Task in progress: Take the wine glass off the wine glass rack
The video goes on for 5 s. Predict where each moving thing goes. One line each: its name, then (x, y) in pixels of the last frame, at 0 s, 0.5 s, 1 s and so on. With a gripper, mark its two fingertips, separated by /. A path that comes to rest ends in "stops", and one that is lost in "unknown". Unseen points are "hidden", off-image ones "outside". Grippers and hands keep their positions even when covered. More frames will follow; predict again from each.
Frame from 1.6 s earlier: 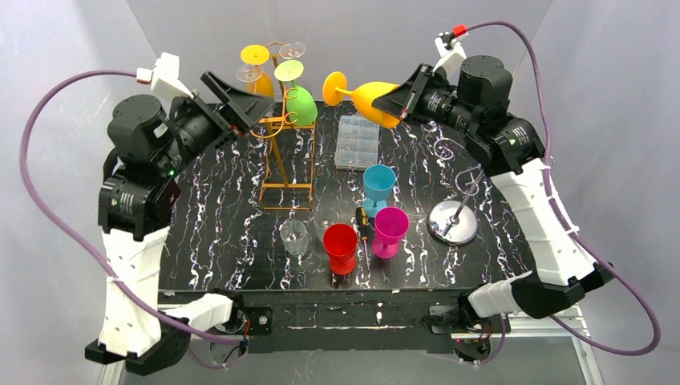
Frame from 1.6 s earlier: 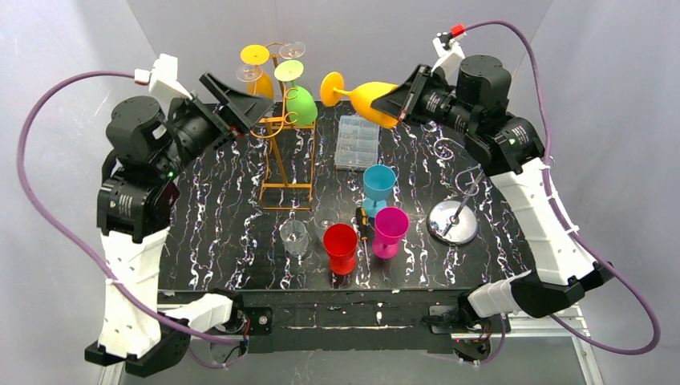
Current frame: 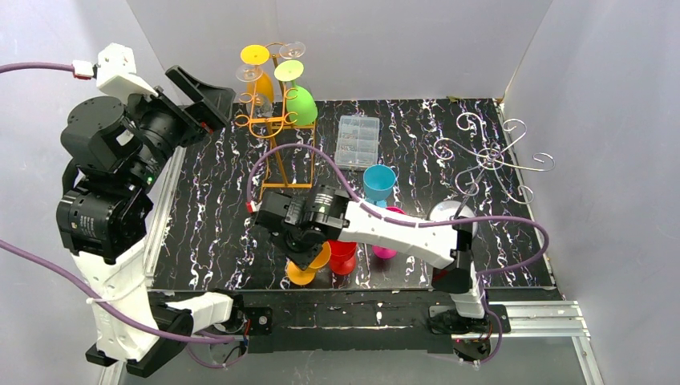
robot's left gripper: (196, 102)/(232, 88) (190, 101)/(228, 87) (189, 102)/(227, 89) (195, 102)/(233, 90) (204, 101)/(242, 89) (229, 99)/(263, 87) (240, 110)/(272, 98) stops
robot's right gripper: (302, 267)/(302, 267) (305, 270)/(305, 270) (302, 270)/(303, 268) (292, 274)/(303, 259) (281, 256)/(307, 231) (304, 114)/(332, 119) (301, 83)/(317, 91) (302, 65)/(314, 73) (300, 62)/(310, 69) (299, 66)/(306, 71) (300, 69)/(301, 71)

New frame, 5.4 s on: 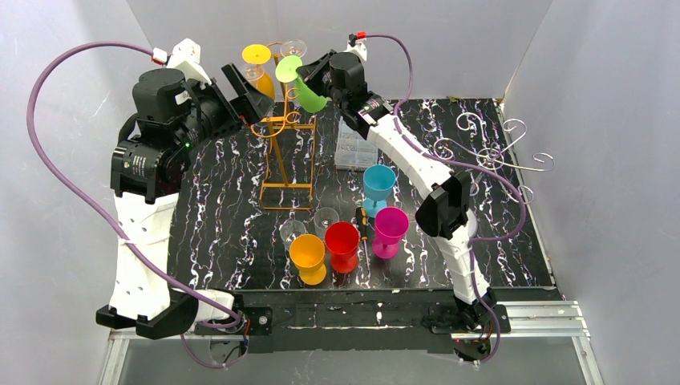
green plastic wine glass: (304, 86) (304, 85) (305, 82) (310, 78) (324, 75) (339, 61) (331, 45) (326, 30) (329, 23) (327, 25) (322, 34)
robot's left gripper: (239, 111)/(271, 100) (240, 111)/(271, 99) (240, 111)/(271, 99) (243, 110)/(273, 98) (248, 112)/(278, 100) (265, 112)/(289, 101) (290, 91)/(305, 86) (307, 74)/(318, 75) (313, 56)/(316, 58) (304, 45)/(303, 47) (303, 43)/(303, 43)
robot's right gripper: (300, 67)/(301, 68) (304, 65)/(305, 66) (304, 64)/(305, 65) (308, 60)/(308, 61) (315, 58)/(315, 59) (337, 49)/(338, 50) (364, 27)/(364, 28) (367, 6)/(367, 7) outside/(372, 1) outside (389, 5)/(388, 6)

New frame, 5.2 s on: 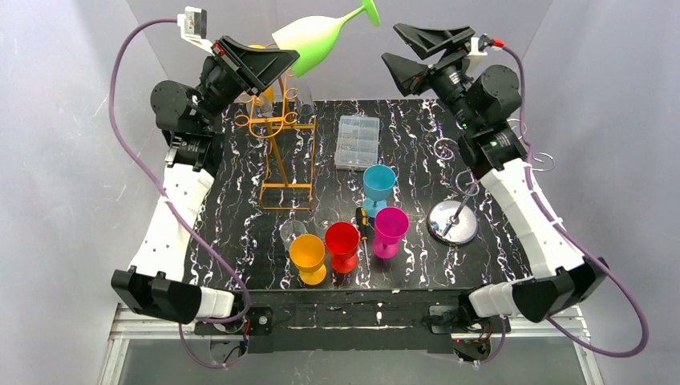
green plastic wine glass: (321, 37) (272, 87) (224, 136) (190, 176) (197, 185) (201, 186) (206, 184) stops
robot's left gripper: (296, 50)/(296, 50) (245, 65)/(245, 65) (174, 138)/(174, 138) (197, 171)/(197, 171) (208, 174)/(208, 174) (210, 175)/(210, 175) (207, 175)/(213, 171) (205, 163)/(215, 156) (201, 146)/(214, 136) (213, 129)/(224, 120) (230, 128)/(238, 120)
robot's right gripper: (399, 23)/(386, 53) (409, 46)/(420, 68) (383, 72)/(406, 87) (390, 73)/(416, 84) (389, 77)/(417, 86) (387, 81)/(415, 90) (387, 81)/(414, 91) (383, 83)/(410, 92) (381, 87)/(408, 96) (313, 128)/(341, 129) (289, 134)/(316, 134)

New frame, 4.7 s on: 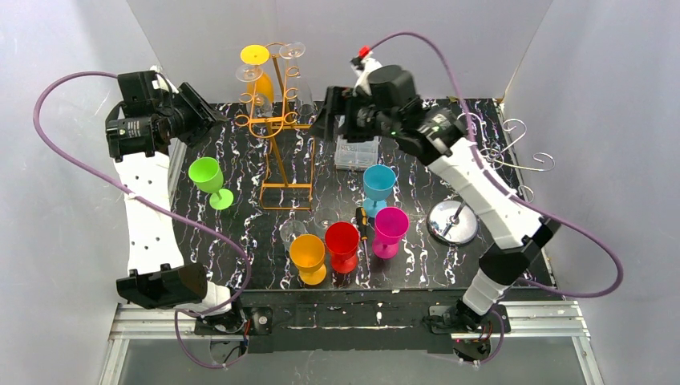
robot's left gripper: (215, 129)/(225, 120) (231, 128)/(240, 120) (251, 140)/(259, 134) (258, 142)/(264, 137) (259, 140)/(265, 134) (259, 162)/(268, 158) (262, 176)/(275, 175) (264, 156)/(276, 156) (274, 150)/(280, 150) stops
robot's right gripper: (310, 130)/(338, 131) (288, 134)/(316, 134) (287, 133)/(315, 132) (292, 137)/(321, 135) (299, 136)/(328, 134) (306, 144)/(336, 141) (313, 142)/(343, 139) (314, 140)/(345, 137) (319, 136)/(350, 132) stops

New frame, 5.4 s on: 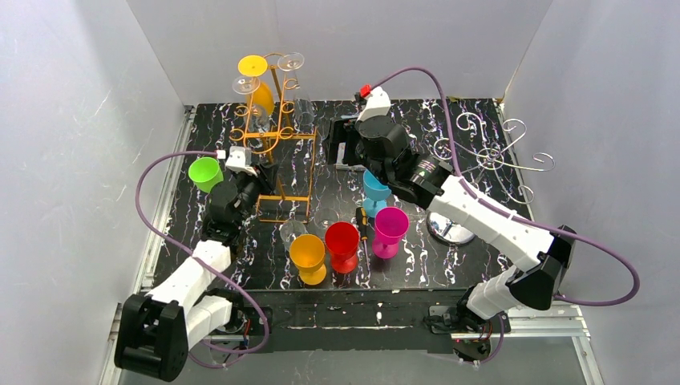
clear wine glass: (299, 93) (299, 98) (299, 104) stops
clear wine glass: (253, 106) (252, 112) (251, 117) stops
robot's left gripper: (274, 163)/(277, 163) (271, 174)/(274, 175) (269, 178)/(273, 179) (254, 177)/(279, 176) (246, 185)/(274, 183) (231, 199)/(262, 195) (206, 176)/(241, 171) (223, 128)/(257, 117) (226, 121)/(260, 111) stops
robot's right gripper: (324, 141)/(354, 138) (324, 144)/(354, 141) (324, 145)/(353, 142) (323, 145)/(354, 142) (321, 146)/(354, 143) (314, 139)/(347, 137) (297, 102)/(327, 106) (302, 75)/(320, 87) (301, 67)/(312, 77) (297, 73)/(305, 81) (299, 72)/(303, 77)

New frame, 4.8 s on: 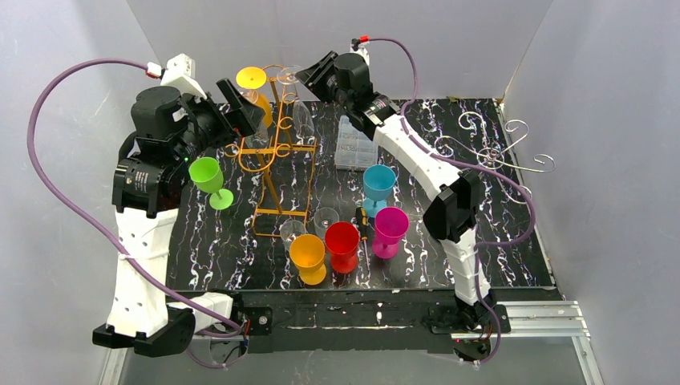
clear wine glass: (299, 106) (302, 102) (298, 104) (298, 104) (300, 103) (300, 103) (303, 101) (304, 92) (308, 93) stops
robot's left gripper: (229, 120)/(262, 110) (230, 120)/(262, 110) (231, 121)/(262, 111) (231, 124)/(262, 112) (238, 132)/(267, 120) (239, 134)/(268, 121) stops
robot's right gripper: (299, 72)/(306, 79) (299, 71)/(303, 76) (300, 72)/(301, 74) (301, 72)/(303, 74) (302, 72)/(304, 74) (302, 72)/(304, 74) (303, 67)/(306, 70) (304, 67)/(305, 68) (307, 68)/(308, 69) stops

